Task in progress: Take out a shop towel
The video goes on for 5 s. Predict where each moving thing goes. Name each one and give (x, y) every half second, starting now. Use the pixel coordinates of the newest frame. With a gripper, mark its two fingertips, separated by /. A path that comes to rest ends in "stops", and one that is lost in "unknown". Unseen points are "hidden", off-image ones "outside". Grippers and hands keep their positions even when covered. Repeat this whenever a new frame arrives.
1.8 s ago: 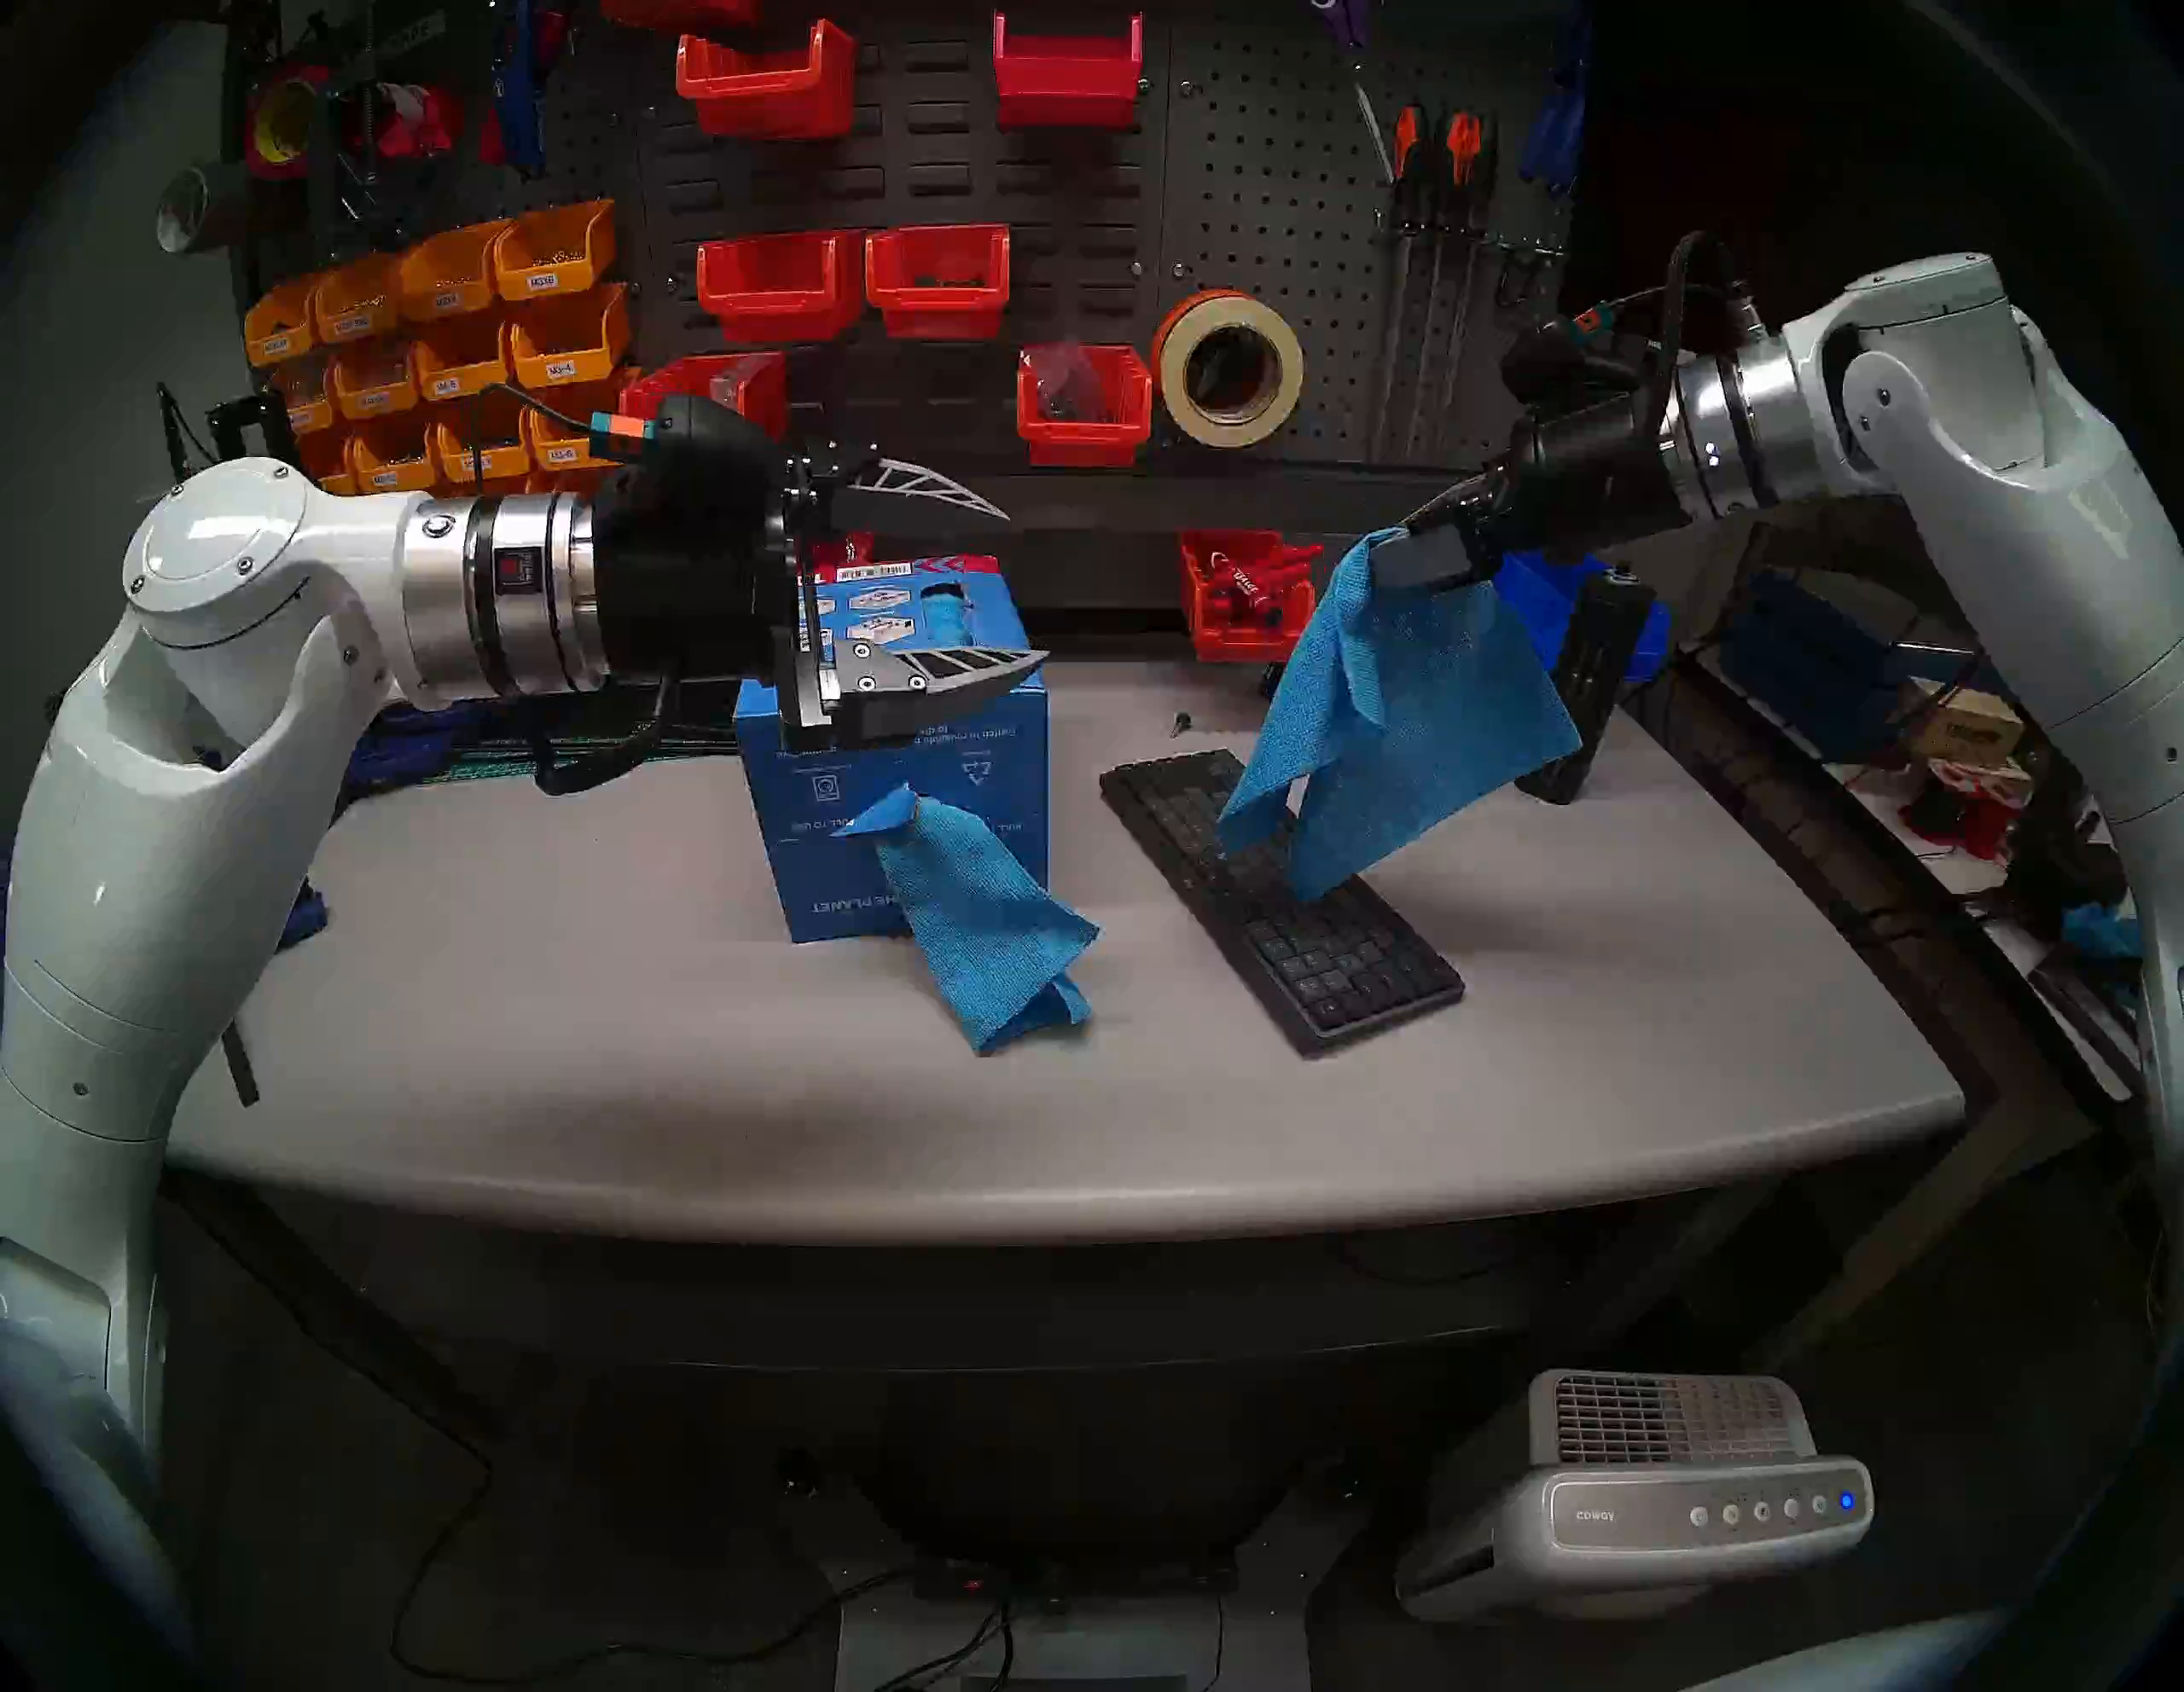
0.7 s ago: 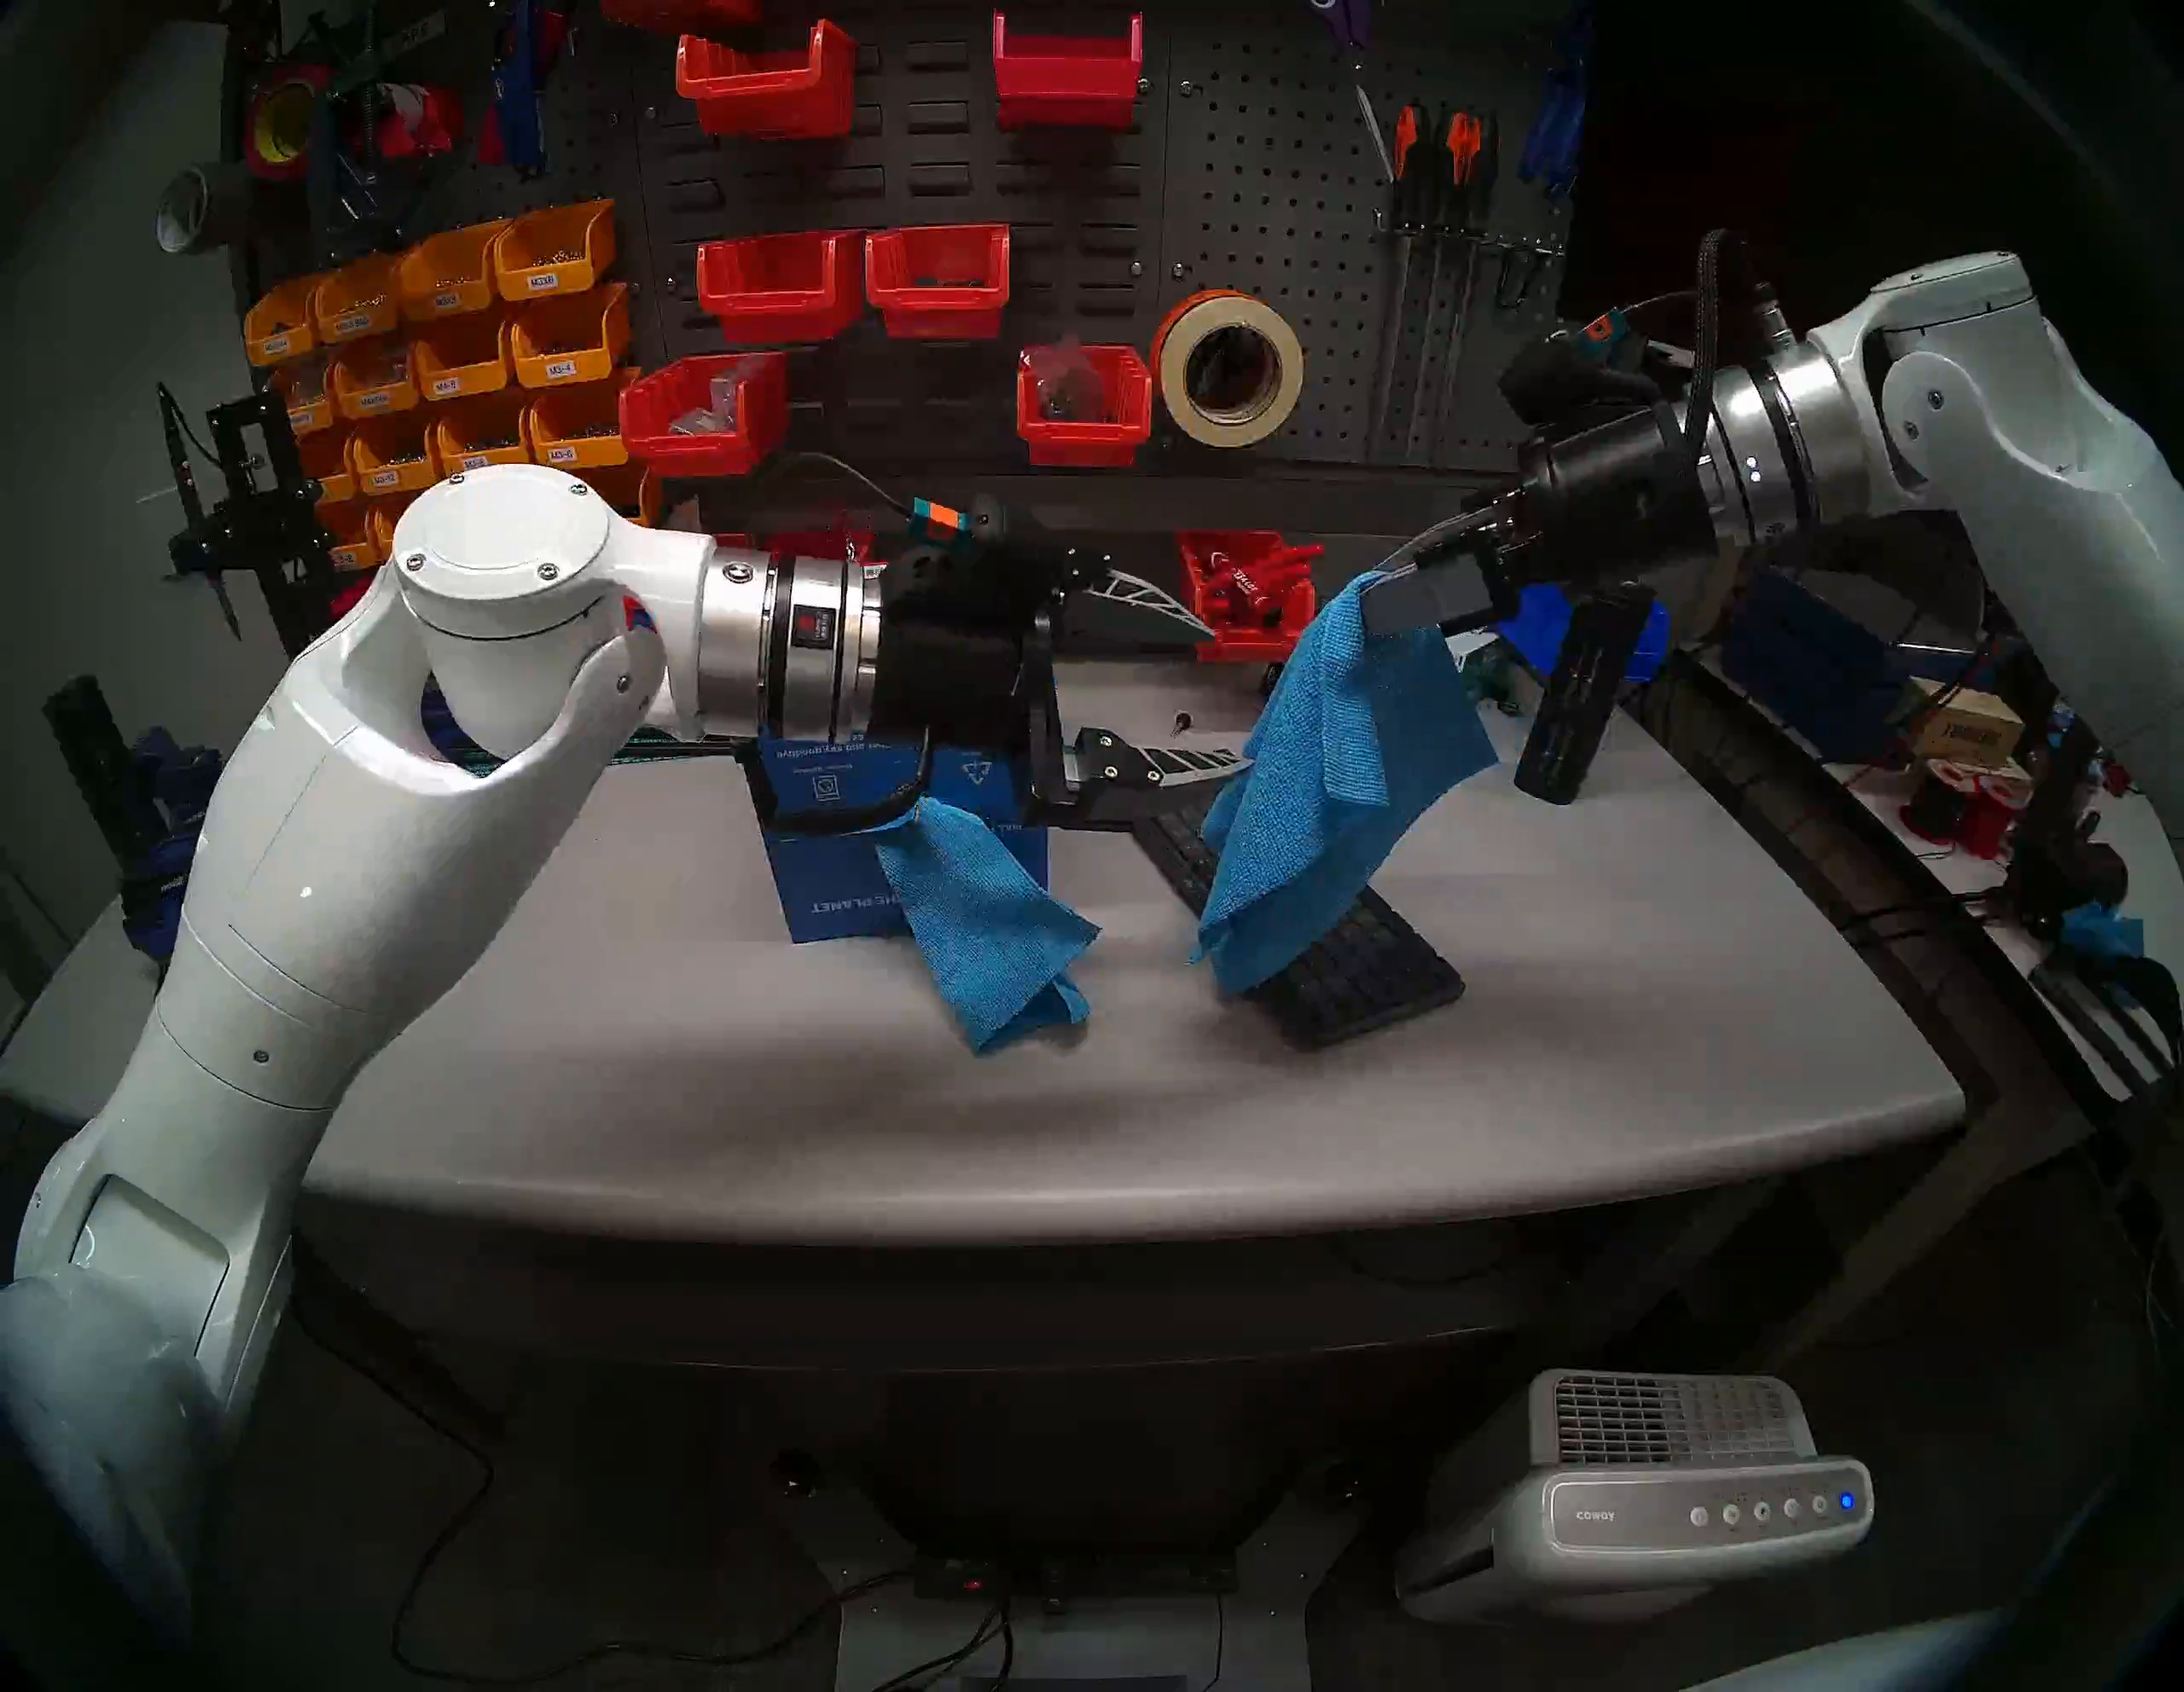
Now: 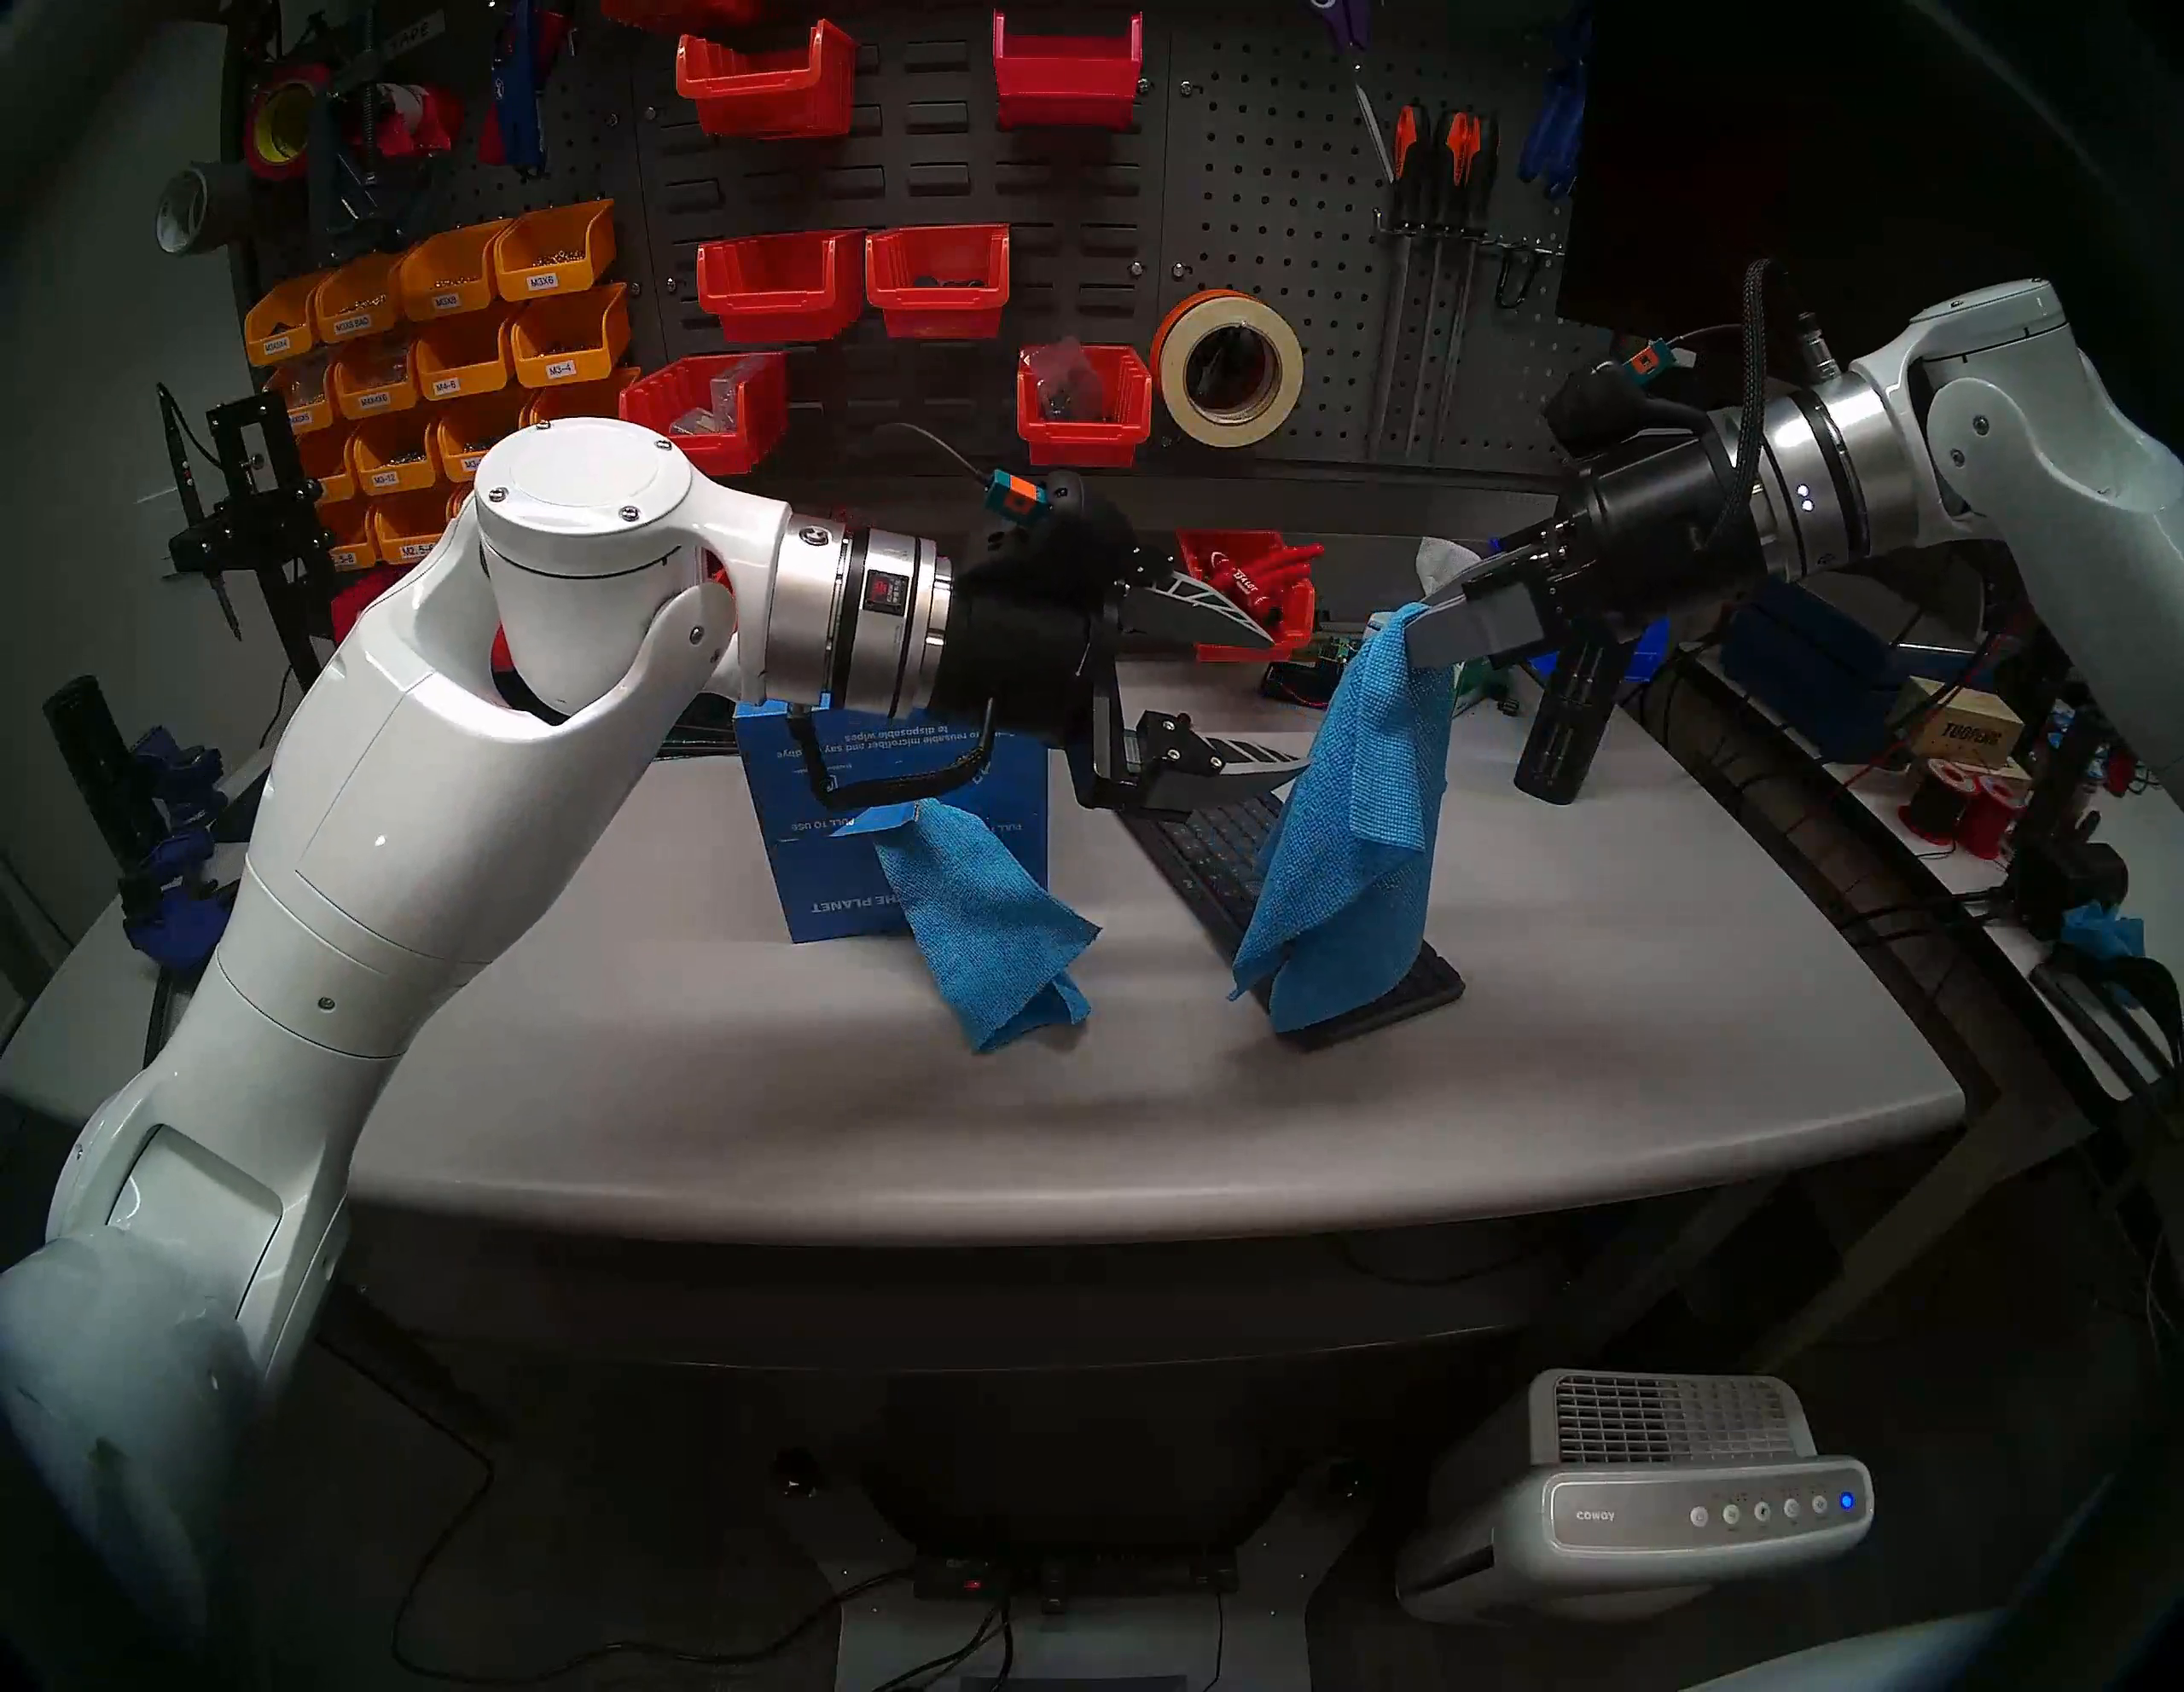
blue shop towel: (1351, 836) (1348, 836) (1335, 836) (1321, 836) (1307, 836) (1314, 863) (1334, 884) (1348, 894) (1362, 905) stops
robot's left gripper: (1205, 622)/(1232, 742) (1223, 660)/(1243, 769) (1243, 685)/(1263, 788) (1270, 720)/(1283, 779) (1297, 733)/(1299, 737) (1291, 709)/(1292, 713) (1271, 641)/(1312, 740) (1203, 589)/(1242, 683) (1043, 508)/(1095, 587) (907, 512)/(975, 578) (769, 572)/(846, 614)
robot's right gripper: (1488, 597)/(1464, 631) (1488, 596)/(1462, 621) (1435, 562)/(1408, 584) (1431, 576)/(1403, 598) (1435, 560)/(1408, 584) (1429, 565)/(1410, 597) (1491, 598)/(1476, 628) (1505, 598)/(1489, 625) (1506, 597)/(1470, 635) (1467, 601)/(1415, 656) (1426, 607)/(1361, 674)

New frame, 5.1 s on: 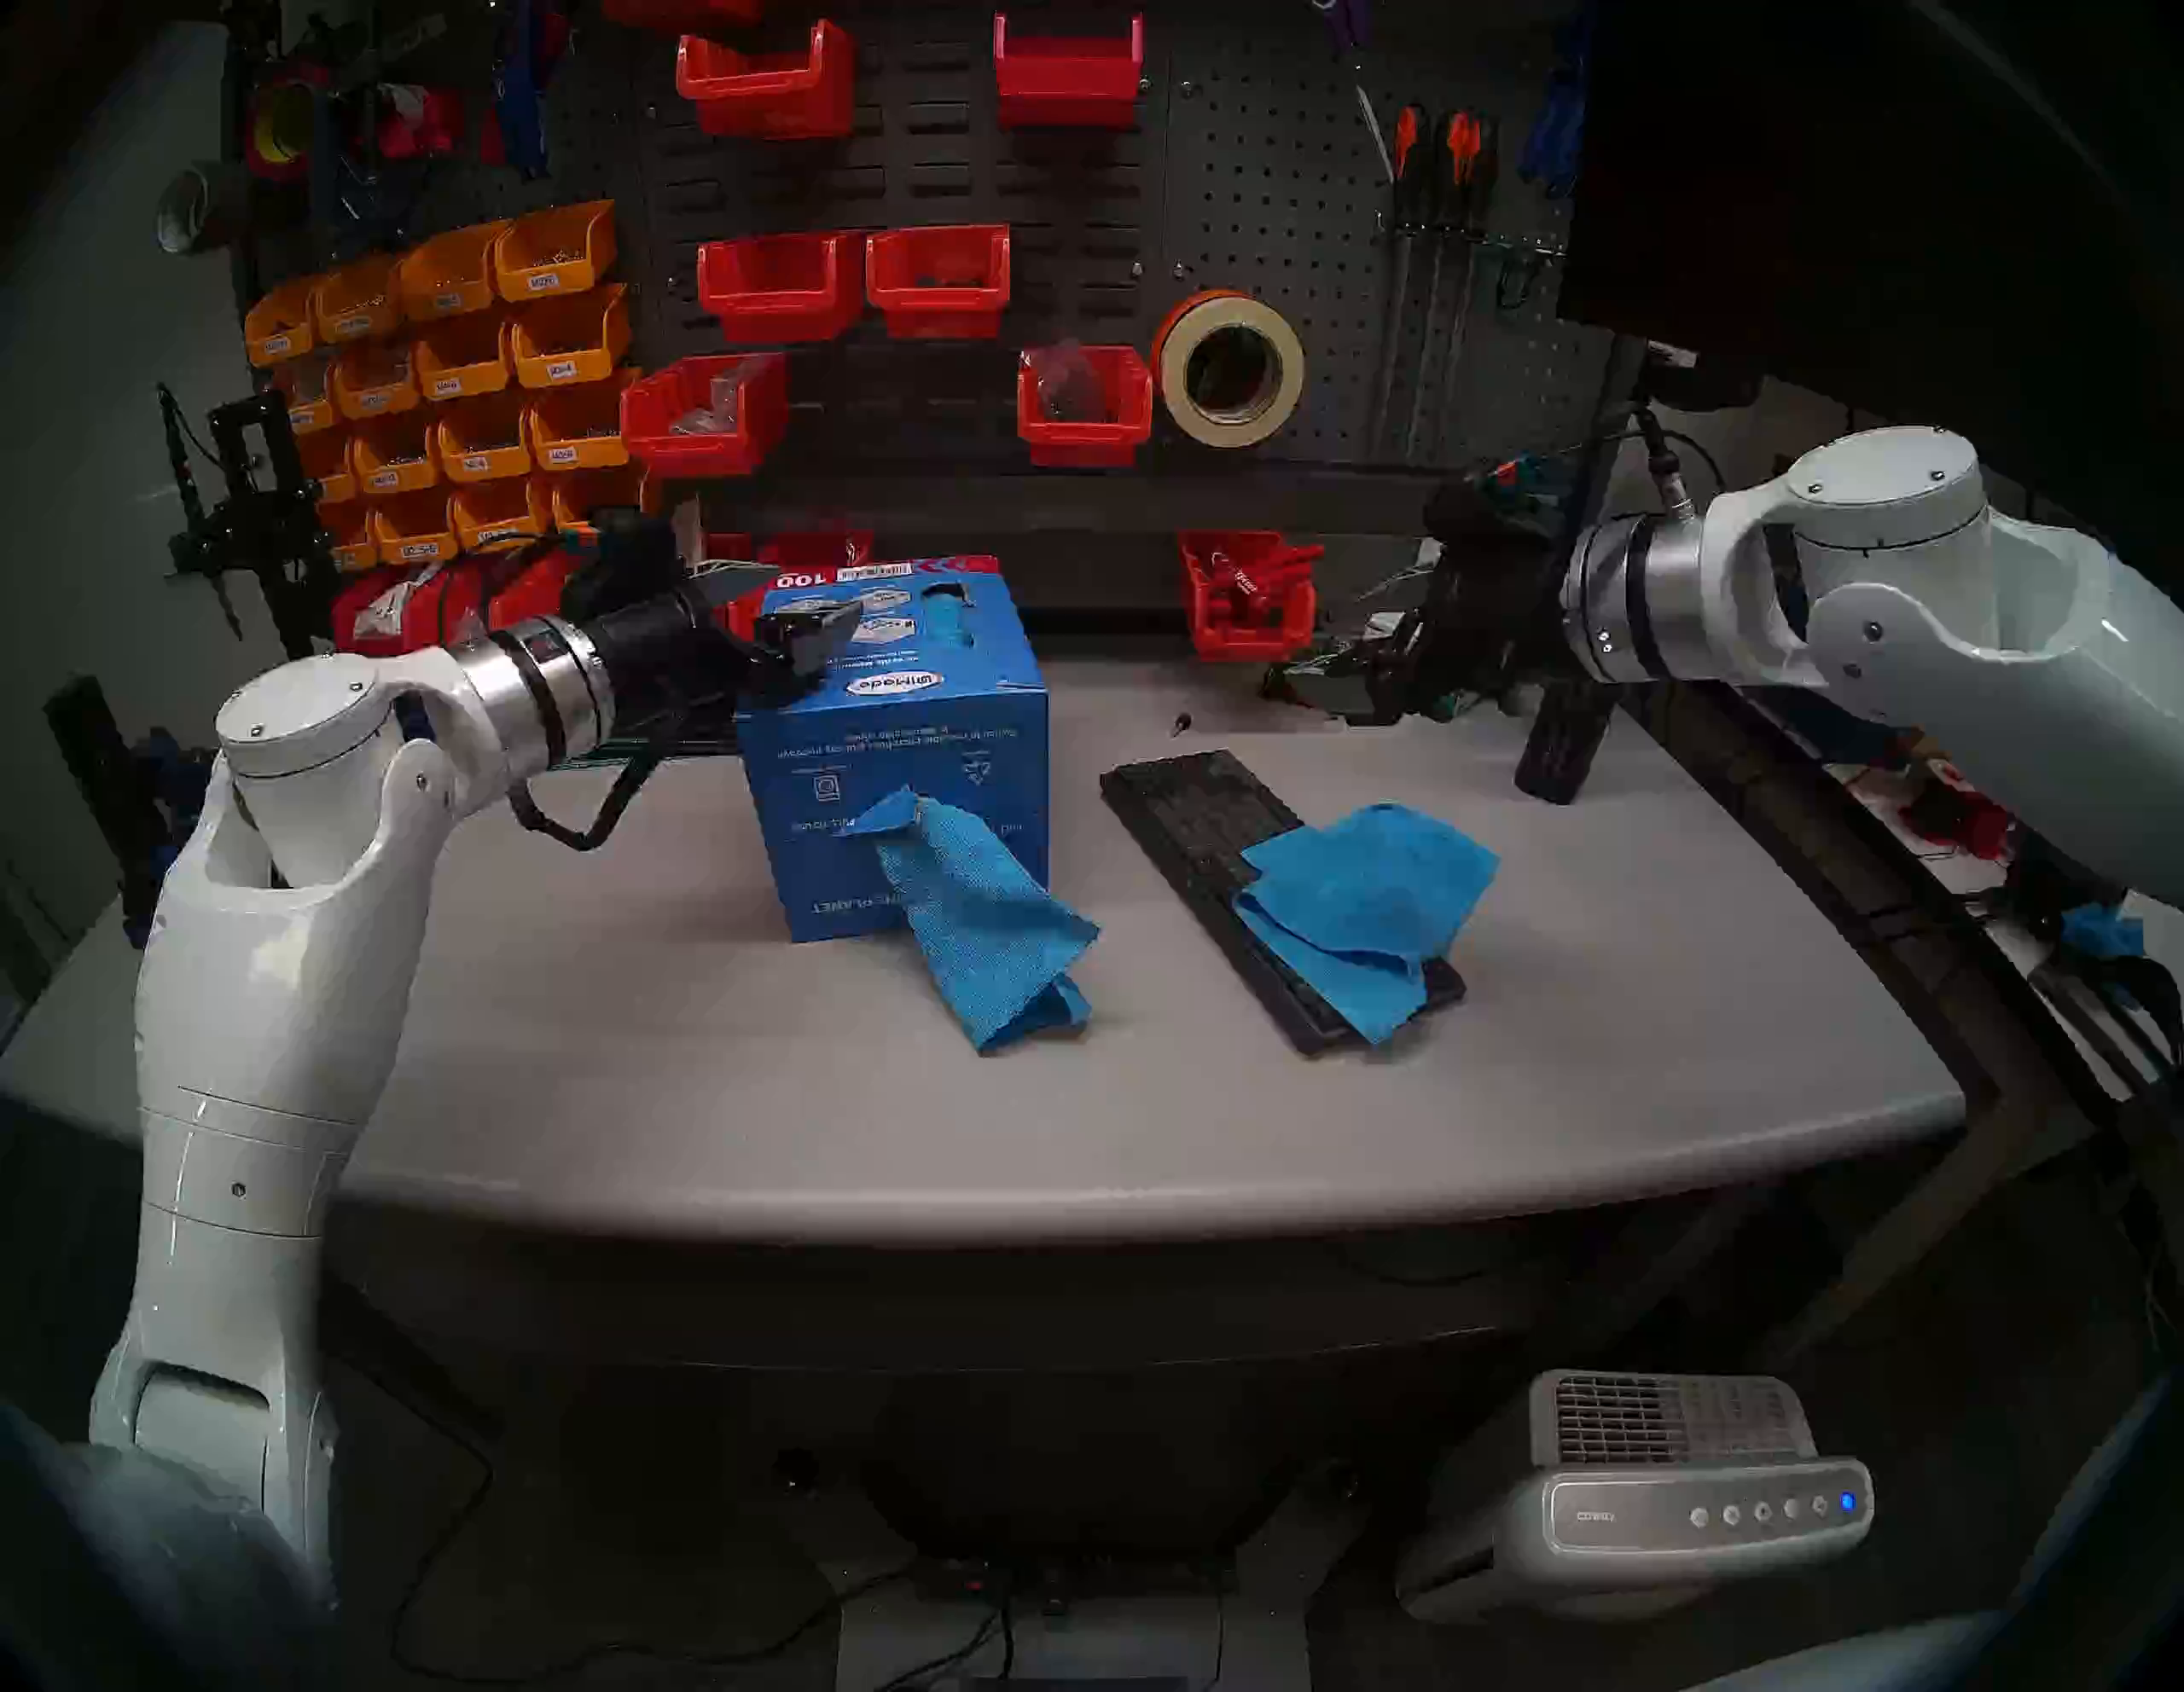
robot's left gripper: (739, 580)/(819, 617) (677, 610)/(763, 632) (642, 562)/(738, 576) (532, 515)/(637, 509) (509, 649)/(613, 629) (530, 769)/(638, 745) (547, 805)/(661, 784) (510, 790)/(642, 785) (501, 827)/(640, 837) (505, 834)/(648, 851) (508, 830)/(654, 849)
robot's right gripper: (1419, 603)/(1351, 672) (1454, 562)/(1369, 633) (1477, 663)/(1383, 725) (1497, 663)/(1391, 712) (1474, 657)/(1360, 698) (1479, 677)/(1351, 713) (1582, 745)/(1441, 769) (1619, 784)/(1471, 799) (1575, 789)/(1432, 804) (1557, 797)/(1415, 809) (1552, 803)/(1410, 813)

